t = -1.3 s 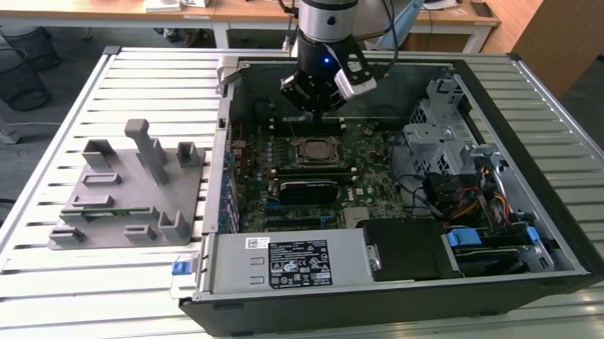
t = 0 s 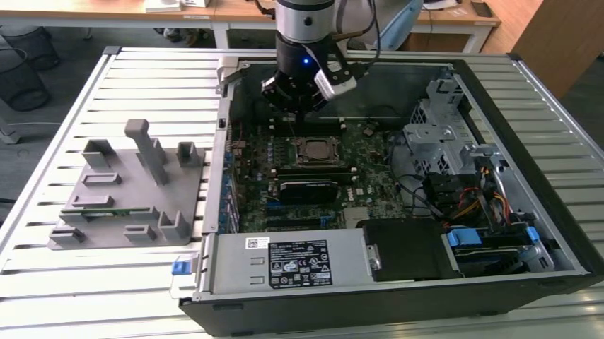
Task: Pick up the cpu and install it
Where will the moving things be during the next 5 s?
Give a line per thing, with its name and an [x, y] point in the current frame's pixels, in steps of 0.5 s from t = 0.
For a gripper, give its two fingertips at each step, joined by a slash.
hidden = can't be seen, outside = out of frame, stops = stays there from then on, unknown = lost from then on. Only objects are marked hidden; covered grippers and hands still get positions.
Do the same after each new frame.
metal CPU socket lever: [293, 131] [293, 131] [293, 131] [293, 131] [293, 131] [296, 130] [307, 130] [312, 131] stops
gripper: [299, 129]/[299, 129] [290, 129]/[290, 129] [284, 129]/[284, 129] [281, 126]/[281, 126] [281, 123]/[281, 123] [287, 122]/[287, 122] [298, 121]/[298, 121] [304, 121]/[304, 121] [305, 121]/[305, 121] [308, 124]/[307, 124] [310, 125]/[309, 125]

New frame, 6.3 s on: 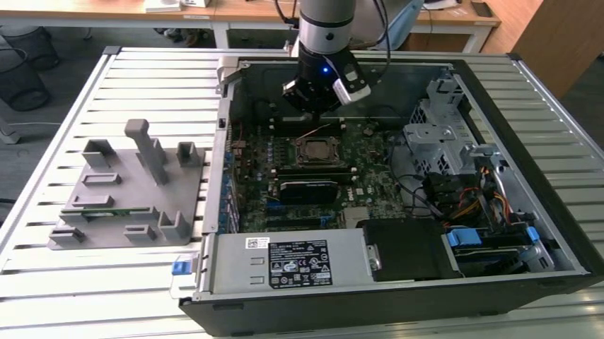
gripper: [314, 127]/[313, 127] [316, 127]/[315, 127] [318, 128]/[318, 128] [319, 130]/[319, 130] [321, 132]/[321, 132] [323, 134]/[322, 134] stops

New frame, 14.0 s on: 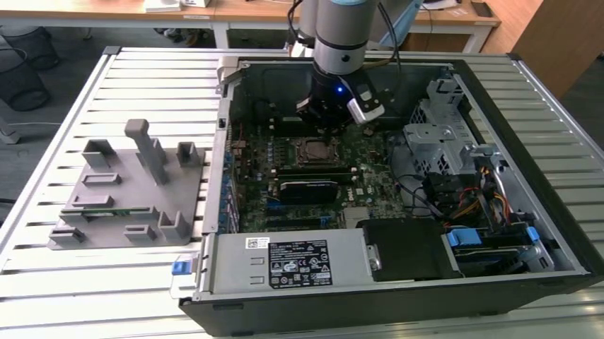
gripper: [325, 142]/[325, 142] [326, 140]/[325, 140] [327, 132]/[327, 132] [328, 127]/[328, 127] [329, 131]/[328, 131] [330, 137]/[330, 137] [331, 142]/[330, 142] [330, 142]/[330, 142] [331, 148]/[330, 148] [330, 150]/[330, 150] [330, 154]/[330, 154]

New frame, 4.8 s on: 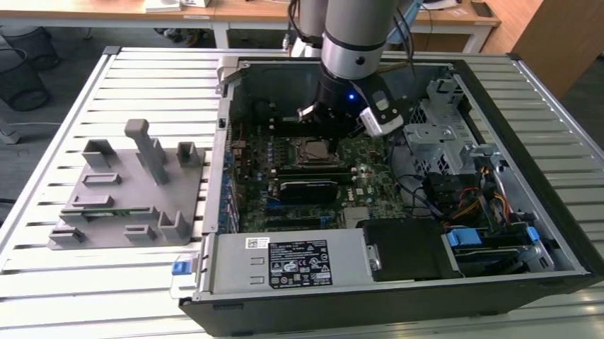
metal CPU socket lever: [335, 153] [332, 153] [329, 154] [326, 154] [323, 156] [320, 157] [319, 159] stops
gripper: [330, 153]/[330, 153] [328, 154]/[328, 154] [322, 155]/[322, 155] [319, 157]/[319, 157] [313, 157]/[313, 158] [311, 160]/[310, 160] [310, 163]/[309, 163] stops

